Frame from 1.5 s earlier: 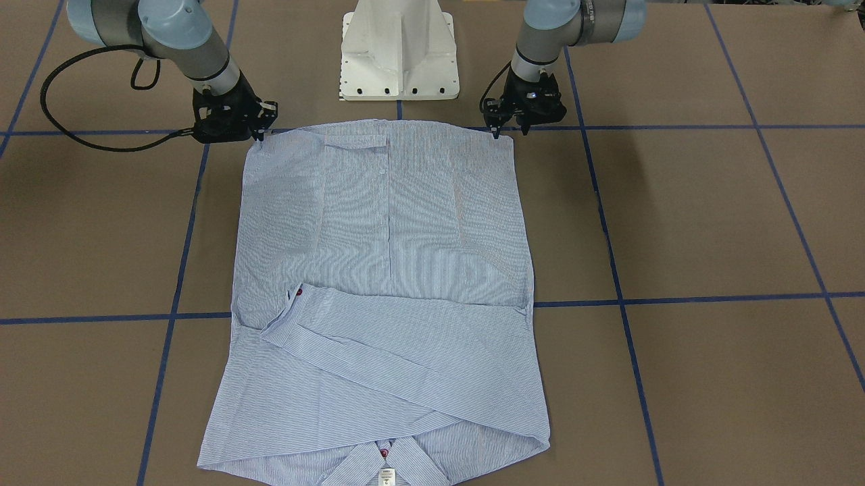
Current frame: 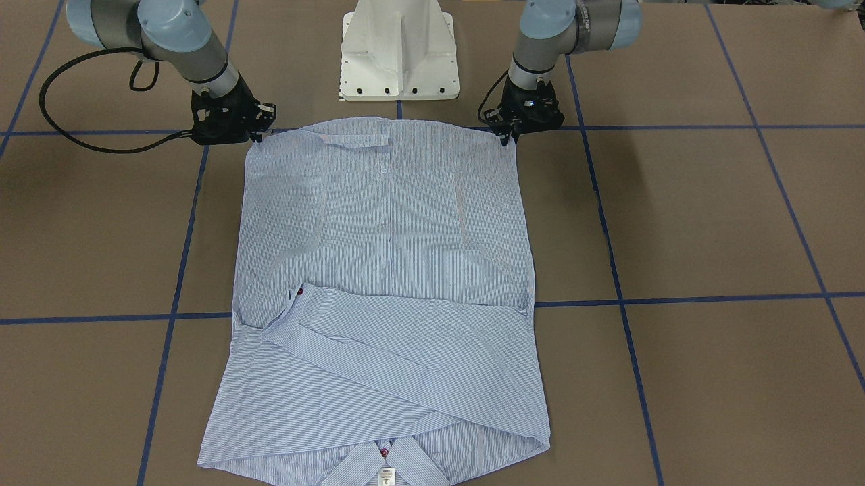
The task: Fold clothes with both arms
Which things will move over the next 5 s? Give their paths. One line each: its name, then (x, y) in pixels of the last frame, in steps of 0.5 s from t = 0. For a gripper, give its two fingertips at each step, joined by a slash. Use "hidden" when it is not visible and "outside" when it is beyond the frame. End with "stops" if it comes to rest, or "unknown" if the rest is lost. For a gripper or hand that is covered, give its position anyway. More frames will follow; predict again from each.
light blue striped shirt: (383, 308) (383, 307) (383, 306) (384, 299) (386, 274) (388, 259) (389, 266) (390, 272) (391, 285) (392, 305) (392, 316)
robot's left gripper: (511, 144)/(503, 145) (509, 145)/(506, 146) (508, 145)/(507, 145) (504, 131)/(503, 131) (497, 105)/(496, 105) (494, 64)/(493, 64) (496, 86)/(495, 86) (499, 152)/(497, 152) (525, 179)/(523, 178) (551, 249)/(550, 249) (563, 305)/(562, 305)
robot's right gripper: (259, 140)/(258, 140) (258, 140)/(258, 140) (259, 139)/(258, 139) (261, 132)/(260, 132) (264, 96)/(263, 96) (261, 63)/(260, 63) (267, 99)/(266, 99) (274, 158)/(273, 158) (266, 193)/(265, 193) (253, 272)/(252, 272) (241, 320)/(240, 320)

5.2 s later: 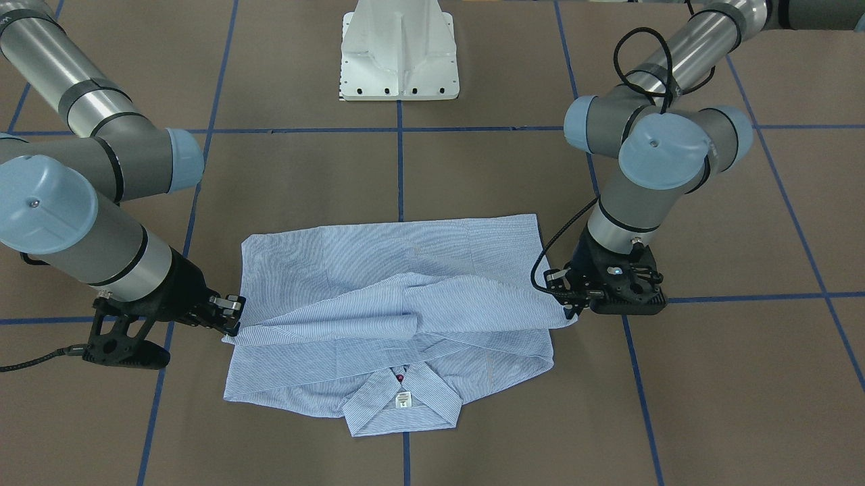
robot's left gripper: (569, 315)/(568, 315) (572, 326)/(571, 326) (569, 341)/(567, 341) (569, 344)/(564, 344) (593, 344)/(546, 343) (594, 343)/(542, 342) stops
robot's right gripper: (237, 330)/(236, 329) (232, 335)/(230, 335) (232, 351)/(231, 351) (231, 363)/(228, 363) (249, 362)/(204, 359) (274, 324)/(223, 323) (271, 271)/(224, 273) (277, 257)/(232, 260) (271, 255)/(235, 257) (270, 252)/(241, 254) (269, 250)/(245, 252)

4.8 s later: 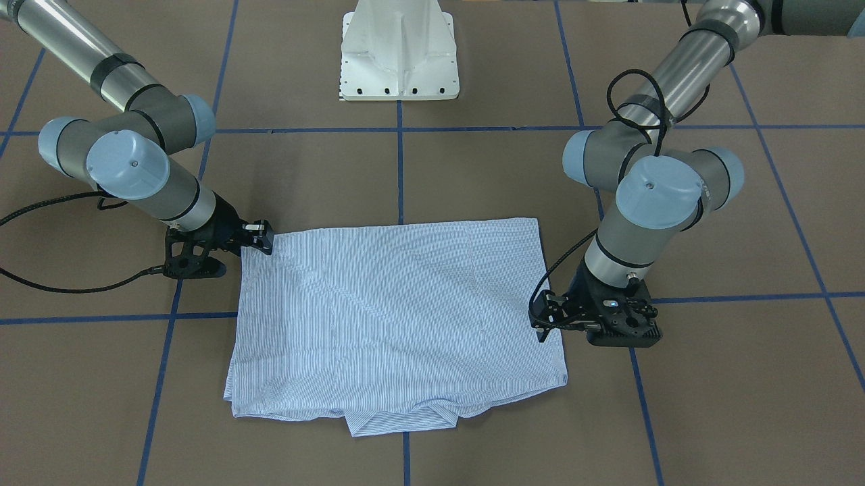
light blue striped shirt: (396, 321) (396, 321) (396, 321) (396, 321) (396, 321) (392, 319) (353, 284) (320, 244) (299, 195) (281, 156) (281, 158)
robot's left gripper: (593, 340)/(541, 338) (593, 340)/(540, 338) (591, 340)/(539, 338) (590, 340)/(537, 338) (590, 340)/(538, 338) (591, 340)/(539, 338) (589, 338)/(537, 337) (587, 336)/(535, 335) (584, 331)/(531, 330) (583, 330)/(531, 328) (561, 303)/(510, 297)
robot's right gripper: (270, 251)/(244, 252) (267, 245)/(246, 246) (266, 242)/(245, 244) (261, 249)/(241, 251) (256, 255)/(245, 255) (246, 246)/(246, 246) (216, 189)/(215, 189) (211, 130)/(211, 130) (219, 66)/(218, 66) (233, 30)/(233, 30) (251, 58)/(225, 59)

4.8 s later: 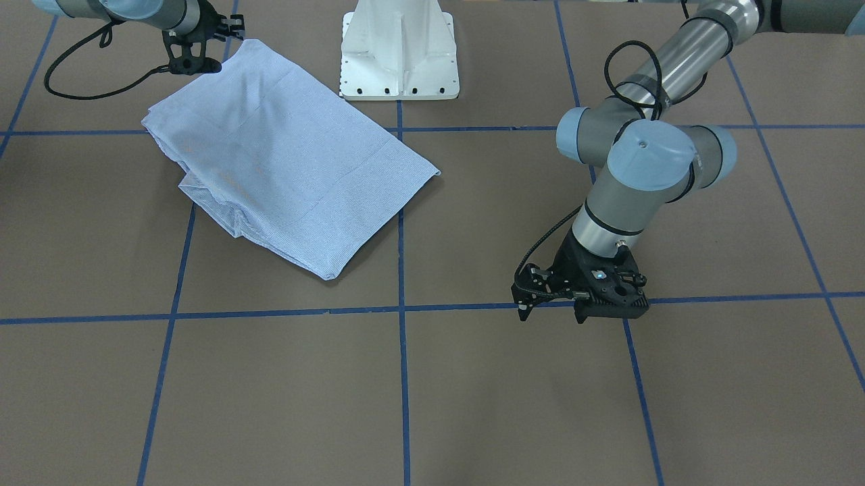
light blue striped shirt: (281, 158) (281, 158) (281, 158) (281, 158) (283, 159) (286, 160) (290, 161) (302, 174) (329, 205) (346, 232) (351, 255)
robot's left gripper: (575, 320)/(522, 317) (527, 260)/(479, 251) (461, 190)/(419, 185) (441, 164)/(404, 161) (438, 165)/(405, 162) (438, 169)/(409, 167) (427, 172)/(421, 172) (435, 192)/(435, 192) (464, 253)/(463, 253) (456, 310)/(455, 310) (439, 351)/(438, 352)
robot's right gripper: (241, 38)/(225, 39) (265, 103)/(226, 106) (251, 142)/(210, 148) (253, 149)/(211, 155) (254, 149)/(211, 156) (253, 152)/(211, 158) (252, 154)/(210, 159) (251, 156)/(208, 161) (249, 160)/(206, 164) stops

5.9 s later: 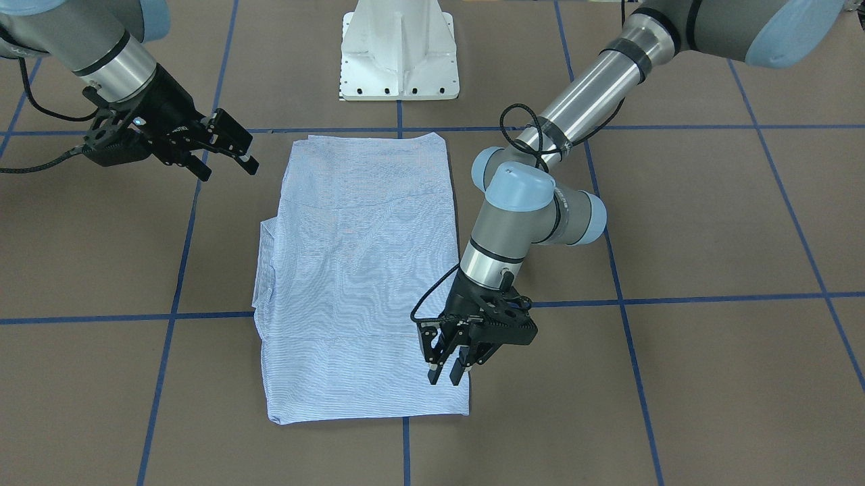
robot's left gripper: (447, 383)/(435, 382) (470, 369)/(419, 364) (479, 336)/(428, 324) (487, 319)/(438, 306) (486, 318)/(438, 305) (486, 318)/(438, 305) (487, 316)/(438, 303) (492, 261)/(450, 251) (468, 184)/(434, 179) (444, 148)/(412, 149) (446, 147)/(416, 150)
robot's right gripper: (255, 172)/(211, 178) (290, 222)/(242, 229) (302, 247)/(254, 254) (316, 235)/(270, 242) (300, 242)/(254, 245) (275, 248)/(227, 249) (273, 233)/(223, 235) (291, 196)/(241, 202) (298, 160)/(249, 166) (300, 148)/(252, 155) (302, 147)/(254, 154)

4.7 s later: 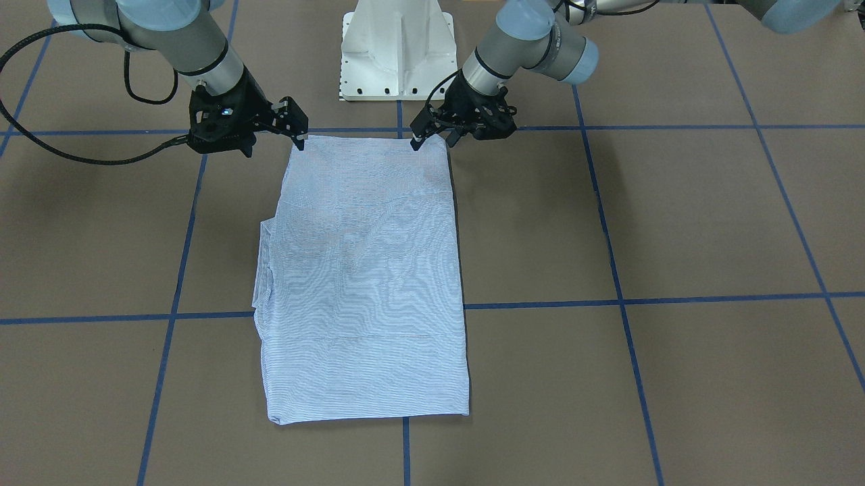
robot's left gripper: (446, 147)/(413, 149) (447, 147)/(417, 151) (445, 149)/(419, 153) (442, 151)/(421, 153) (436, 151)/(427, 152) (428, 147)/(428, 147) stops
robot's right gripper: (301, 147)/(253, 154) (302, 147)/(254, 154) (302, 147)/(254, 154) (302, 147)/(254, 154) (302, 147)/(254, 154) (309, 146)/(262, 150) (335, 140)/(292, 137) (348, 152)/(309, 140) (335, 160)/(299, 144) (328, 156)/(292, 138) (329, 152)/(293, 134)

